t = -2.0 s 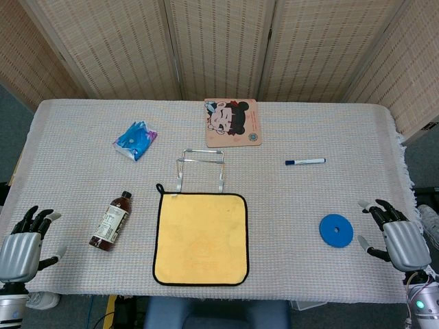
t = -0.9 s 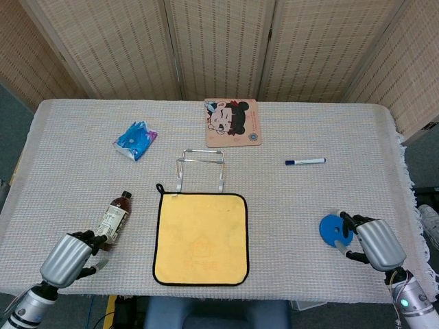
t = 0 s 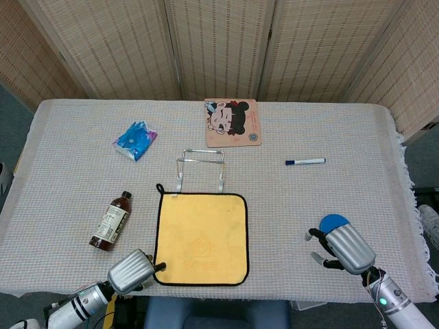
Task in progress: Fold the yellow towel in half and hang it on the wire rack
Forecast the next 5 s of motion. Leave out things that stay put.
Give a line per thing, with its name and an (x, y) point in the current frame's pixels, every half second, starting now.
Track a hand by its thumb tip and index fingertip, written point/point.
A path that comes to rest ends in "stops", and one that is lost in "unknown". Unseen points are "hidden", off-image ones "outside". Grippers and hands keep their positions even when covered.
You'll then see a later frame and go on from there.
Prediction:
left hand: (151, 282)/(163, 269) (158, 283)/(171, 271) (163, 281)/(173, 269) (161, 280)/(170, 269) (164, 276)/(169, 268) (165, 276)/(168, 269) (163, 276)/(167, 269) (162, 276)/(166, 269) (162, 276)/(165, 269) (162, 272)/(165, 266) (164, 264)/(166, 257)
right hand: (313, 254)/(307, 238) (314, 254)/(309, 239) (315, 254)/(310, 239) (314, 254)/(309, 239) (315, 254)/(309, 240) (309, 256)/(303, 241) (275, 280)/(263, 267) (253, 284)/(243, 274) (244, 279)/(238, 271) (241, 273)/(236, 266) (240, 263)/(236, 257)

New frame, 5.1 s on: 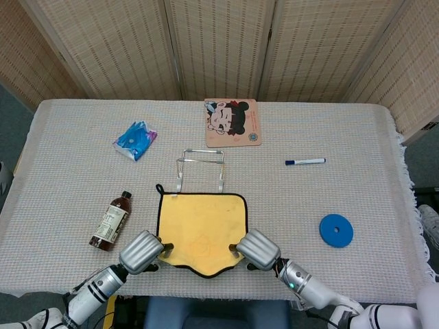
yellow towel with dark backing: (202, 232) (203, 219) (203, 216) (202, 214) (202, 212) (202, 212) (202, 210) stops
left hand: (164, 263)/(167, 256) (165, 240)/(167, 232) (165, 227)/(166, 218) (165, 215)/(166, 206) (164, 205)/(163, 197) (163, 202)/(169, 184) (156, 200)/(162, 171) (150, 199)/(153, 169) (136, 204)/(139, 171) (127, 206)/(128, 174) (125, 207)/(125, 174)
right hand: (240, 261)/(236, 255) (244, 239)/(241, 231) (246, 226)/(242, 218) (244, 217)/(241, 209) (241, 214)/(237, 206) (239, 210)/(236, 202) (237, 204)/(230, 191) (235, 198)/(221, 175) (256, 212)/(240, 193) (246, 210)/(237, 202) (239, 210)/(231, 204)

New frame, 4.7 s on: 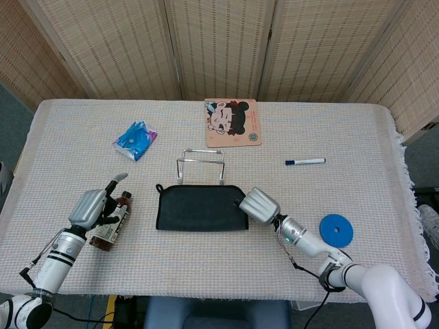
yellow towel with dark backing: (202, 208) (202, 208) (202, 208) (199, 207) (196, 190) (195, 174) (206, 170) (201, 169) (198, 169) (210, 174) (220, 176)
left hand: (126, 207)/(126, 175) (124, 206)/(125, 174) (123, 206)/(124, 174) (117, 205)/(117, 171) (110, 206)/(109, 172) (105, 208)/(104, 174) (106, 212)/(106, 178) (103, 213)/(103, 179) stops
right hand: (242, 210)/(234, 204) (237, 210)/(230, 204) (234, 209)/(229, 204) (227, 203)/(221, 197) (206, 179)/(201, 172) (191, 163)/(185, 155) (204, 155)/(199, 147) (197, 151)/(192, 144) (195, 154)/(189, 146) (206, 161)/(202, 153) (212, 159)/(208, 151)

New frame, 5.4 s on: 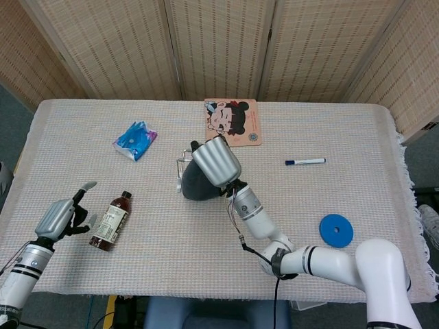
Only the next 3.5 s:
yellow towel with dark backing: (204, 172) (201, 162) (200, 157) (198, 158) (199, 169) (200, 175) stops
left hand: (95, 215)/(95, 183) (93, 216)/(93, 184) (91, 215)/(91, 184) (90, 217)/(89, 186) (91, 215)/(90, 183) (91, 210)/(90, 178) (85, 204)/(84, 175) (79, 207)/(77, 178)
right hand: (198, 151)/(194, 143) (193, 135)/(190, 127) (195, 123)/(193, 114) (197, 125)/(195, 115) (205, 124)/(197, 97) (214, 126)/(201, 91) (256, 144)/(245, 114) (321, 178)/(313, 151)

